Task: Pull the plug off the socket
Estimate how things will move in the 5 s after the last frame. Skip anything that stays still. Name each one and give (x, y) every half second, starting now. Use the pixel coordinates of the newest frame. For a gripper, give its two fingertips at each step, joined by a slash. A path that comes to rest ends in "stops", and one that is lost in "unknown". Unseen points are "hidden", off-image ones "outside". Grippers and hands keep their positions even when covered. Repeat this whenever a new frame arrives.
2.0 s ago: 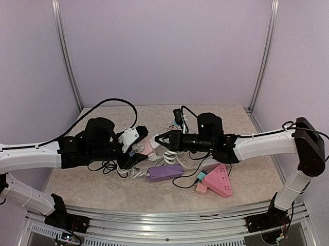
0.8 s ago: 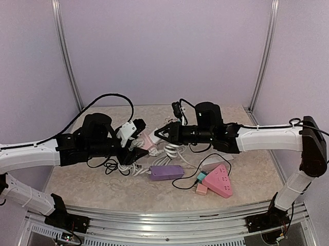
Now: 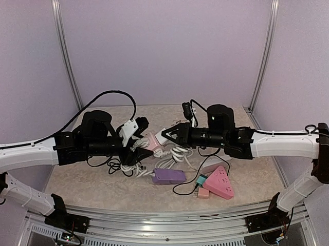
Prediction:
pink cube socket: (152, 142) (154, 142) (152, 141) (150, 139) (151, 138) (152, 138) (154, 139) (149, 139) (144, 139) (137, 136) (128, 130)
white charger: (162, 136) (165, 136) (162, 135) (161, 133) (162, 132) (163, 133) (165, 134) (170, 131) (174, 128) (186, 123) (202, 116)
white plug with coiled cord: (159, 153) (160, 153) (159, 151) (157, 149) (158, 148) (159, 148) (161, 149) (157, 148) (152, 147) (146, 143) (138, 135)
purple power strip: (169, 176) (170, 177) (169, 177) (169, 176) (169, 176) (170, 176) (172, 176) (168, 177) (165, 177) (160, 174) (154, 169)
white power strip: (215, 163) (215, 163) (215, 163) (214, 163) (214, 164) (214, 164) (213, 164) (213, 164) (213, 164) (209, 163) (200, 160)
robot's left gripper: (145, 139)/(152, 152) (147, 138)/(153, 151) (145, 138)/(151, 151) (144, 136)/(150, 148) (145, 136)/(151, 148) (146, 136)/(152, 147) (147, 136)/(153, 147) (148, 136)/(154, 148) (145, 135)/(152, 147) (137, 137)/(144, 146) (125, 129)/(134, 136)
robot's right gripper: (163, 133)/(167, 135) (166, 133)/(169, 135) (162, 132)/(166, 134) (162, 130)/(166, 131) (164, 131)/(167, 133) (164, 129)/(167, 131) (166, 130)/(170, 132) (169, 131)/(171, 134) (168, 128)/(172, 129) (177, 125)/(182, 125) (198, 109)/(203, 110)

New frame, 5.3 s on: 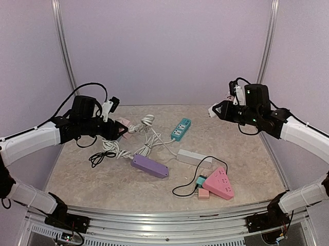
pink cube socket: (122, 127) (123, 127) (124, 128) (125, 128) (126, 128) (129, 130) (134, 132) (138, 134) (141, 136) (142, 137) (144, 138)
white charger: (214, 111) (213, 128) (213, 146) (213, 151) (213, 152) hidden hidden hidden hidden hidden hidden
white plug with coiled cord: (132, 129) (133, 130) (133, 130) (134, 130) (135, 130) (138, 131) (142, 133) (146, 135) (149, 137) (151, 138) (153, 140)
purple power strip: (150, 166) (150, 166) (151, 167) (152, 167) (152, 167) (155, 167) (159, 168) (163, 168) (166, 169) (168, 170) (170, 171)
white power strip: (194, 158) (194, 159) (194, 159) (194, 159) (194, 159) (197, 160) (200, 160) (203, 161) (206, 162) (208, 162) (209, 162)
blue charger: (118, 137) (118, 138) (119, 138) (120, 139) (121, 139) (124, 140) (128, 142) (132, 144) (134, 146) (136, 147) (138, 148)
robot's left gripper: (118, 125)/(127, 129) (119, 125)/(128, 129) (119, 125)/(128, 129) (120, 126)/(129, 130) (121, 126)/(130, 130) (123, 127)/(132, 130) (126, 129)/(135, 131) (132, 132)/(140, 134) (136, 134)/(144, 136) (138, 136)/(148, 139) (138, 136)/(148, 141)
robot's right gripper: (214, 108)/(218, 110) (213, 138)/(217, 140) (213, 144)/(217, 146) (213, 147)/(218, 149) (215, 143)/(227, 147) (214, 131)/(227, 136) (171, 130)/(184, 135) (154, 137)/(164, 143) (153, 132)/(162, 139) (154, 131)/(159, 136) (155, 134)/(156, 135)

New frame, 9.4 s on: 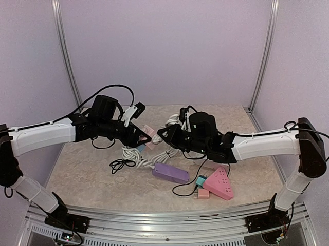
pink cube socket: (149, 136) (148, 135) (148, 135) (149, 135) (149, 135) (146, 134) (141, 132) (137, 130) (128, 122) stops
white plug with coiled cord: (157, 139) (156, 138) (157, 138) (158, 139) (158, 138) (164, 135) (176, 130) (188, 126) (205, 127) (213, 149) (210, 158)
purple power strip: (171, 173) (171, 173) (172, 173) (172, 173) (172, 172) (169, 171) (165, 168) (161, 166) (151, 159) stops
white power strip: (215, 163) (215, 163) (215, 163) (215, 163) (215, 163) (217, 163) (221, 162) (226, 162) (238, 166) (255, 179) (256, 177)
blue charger: (141, 147) (140, 146) (141, 146) (142, 147) (141, 146) (138, 144) (134, 141) (129, 138) (120, 131) stops
robot's left gripper: (142, 133)/(149, 138) (141, 132)/(148, 136) (142, 133)/(149, 137) (143, 133)/(151, 139) (141, 132)/(149, 137) (142, 132)/(149, 136) (139, 128)/(147, 129) (128, 128)/(136, 129) (118, 121)/(127, 121) stops
robot's right gripper: (160, 132)/(161, 133) (159, 130)/(161, 132) (159, 131)/(161, 132) (161, 132)/(163, 133) (161, 131)/(162, 132) (161, 130)/(163, 131) (180, 120)/(182, 121) (193, 118)/(195, 119) (208, 121)/(211, 122) (215, 141)/(217, 142) (208, 147)/(218, 151)

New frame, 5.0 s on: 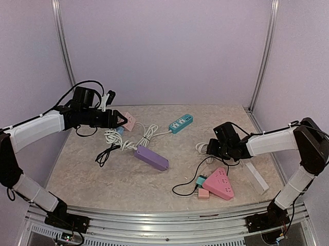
pink cube socket: (127, 121) (131, 124) (135, 126) (141, 129) (140, 131) (142, 133) (142, 133) (143, 134) (153, 136) (164, 137) (165, 137)
purple power strip: (152, 158) (156, 159) (159, 160) (162, 162) (161, 167) (162, 168) (163, 169) (163, 169) (176, 170) (191, 170) (194, 169)
blue charger: (120, 130) (123, 133) (127, 135) (132, 138) (132, 141) (133, 142) hidden hidden (153, 147) (157, 148) (159, 148)
pink triangular power strip: (220, 184) (220, 184) (220, 184) (220, 184) (220, 184) (220, 184) (220, 184) (220, 184) (223, 185) (228, 187) (229, 188)
teal charger: (201, 181) (201, 181) (201, 181) (201, 181) (201, 181) (201, 181) (201, 181) (201, 181) (204, 181) (211, 180) (214, 180)
robot's left gripper: (118, 121)/(127, 121) (122, 124)/(130, 123) (127, 127)/(134, 125) (134, 127)/(141, 129) (132, 128)/(142, 134) (134, 130)/(144, 138) (135, 130)/(144, 138) (134, 132)/(143, 139) (135, 116)/(147, 129) (141, 121)/(149, 128) (150, 136)/(156, 141)
robot's right gripper: (208, 147)/(218, 151) (211, 134)/(229, 140) (194, 121)/(213, 121) (166, 123)/(183, 126) (148, 127)/(162, 133) (142, 132)/(154, 138) (141, 132)/(150, 138) (141, 132)/(149, 138) (156, 137)/(166, 142) (165, 137)/(177, 139) (164, 136)/(176, 138)

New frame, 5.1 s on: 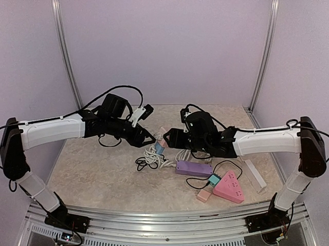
pink cube socket: (165, 137) (163, 138) (162, 137) (161, 137) (161, 137) (160, 137) (159, 135) (159, 136) (156, 139) (156, 138) (161, 136)
robot's right gripper: (164, 136)/(176, 138) (162, 137)/(174, 138) (160, 136)/(172, 137) (160, 137)/(172, 136) (161, 136)/(172, 135) (160, 136)/(171, 135) (156, 134)/(169, 131) (157, 136)/(170, 133) (157, 139)/(169, 136) (156, 138)/(168, 136) (160, 134)/(173, 133)

